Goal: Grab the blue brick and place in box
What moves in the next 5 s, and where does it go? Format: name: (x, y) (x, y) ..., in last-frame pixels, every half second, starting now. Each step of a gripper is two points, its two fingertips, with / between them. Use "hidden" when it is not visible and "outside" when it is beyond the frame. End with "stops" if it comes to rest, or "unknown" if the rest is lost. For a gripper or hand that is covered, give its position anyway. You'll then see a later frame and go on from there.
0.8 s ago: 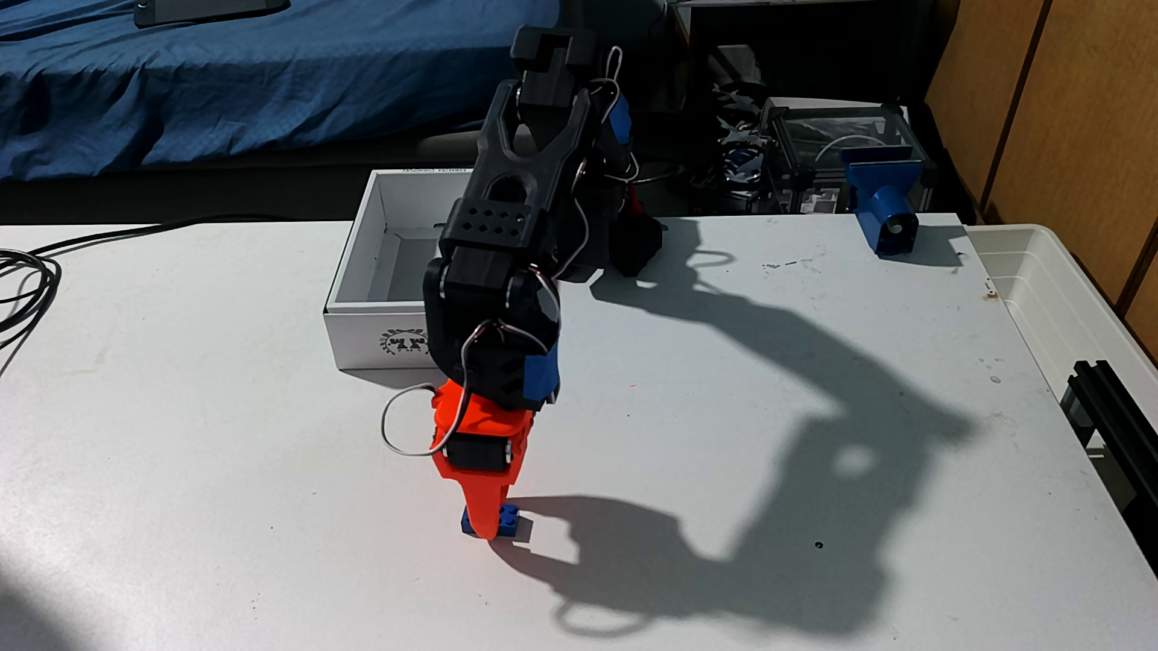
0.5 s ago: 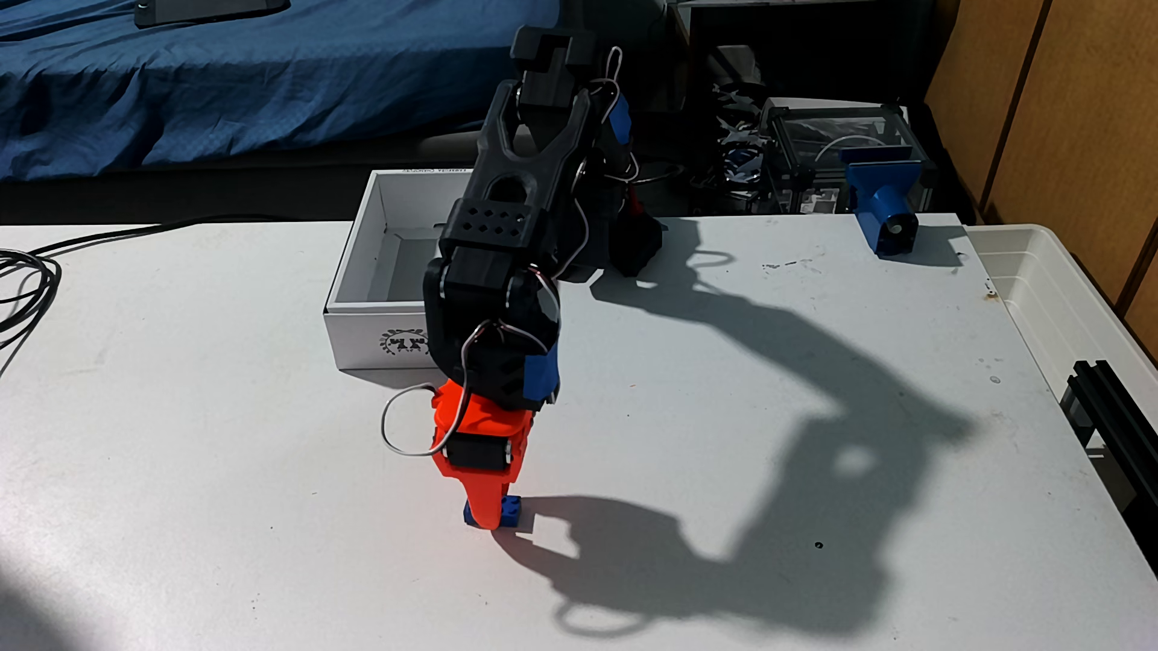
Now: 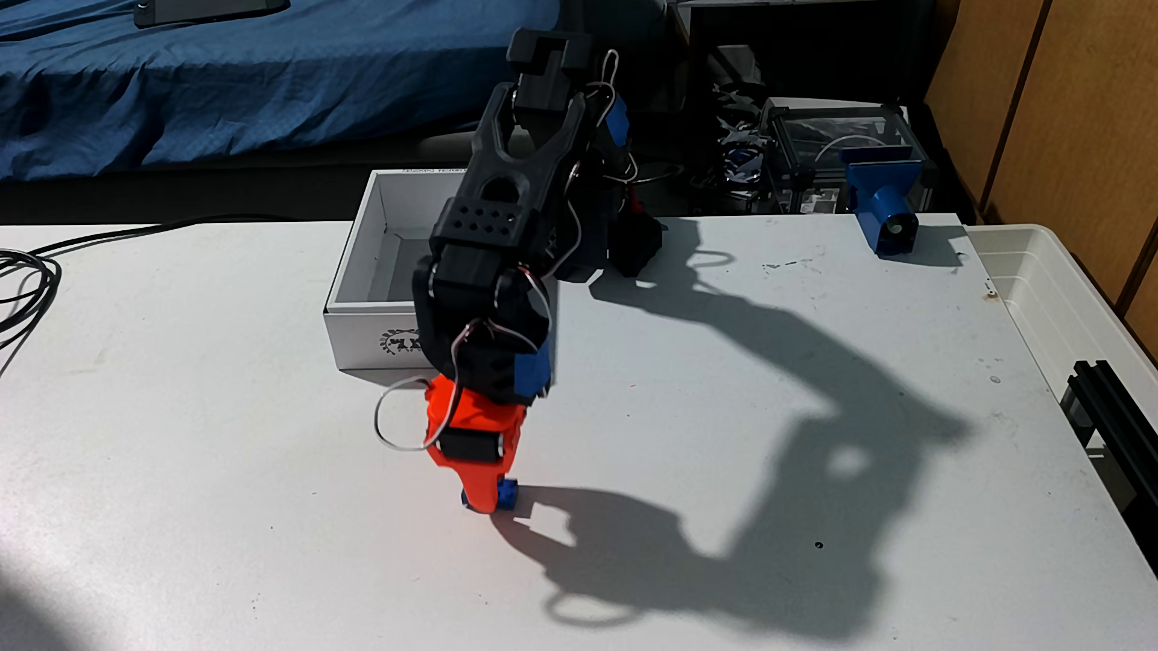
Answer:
blue brick: (489, 495) (421, 356) (397, 262) (413, 238) hidden hidden hidden hidden hidden hidden hidden
gripper: (498, 489)/(496, 498) (447, 362)/(443, 370) (394, 238)/(389, 244) (421, 247)/(417, 251) (424, 254)/(419, 258) (418, 250)/(391, 270) (448, 286)/(428, 294) (556, 346)/(563, 345) (575, 305)/(587, 280) (587, 334)/(599, 326) (594, 349)/(607, 350)

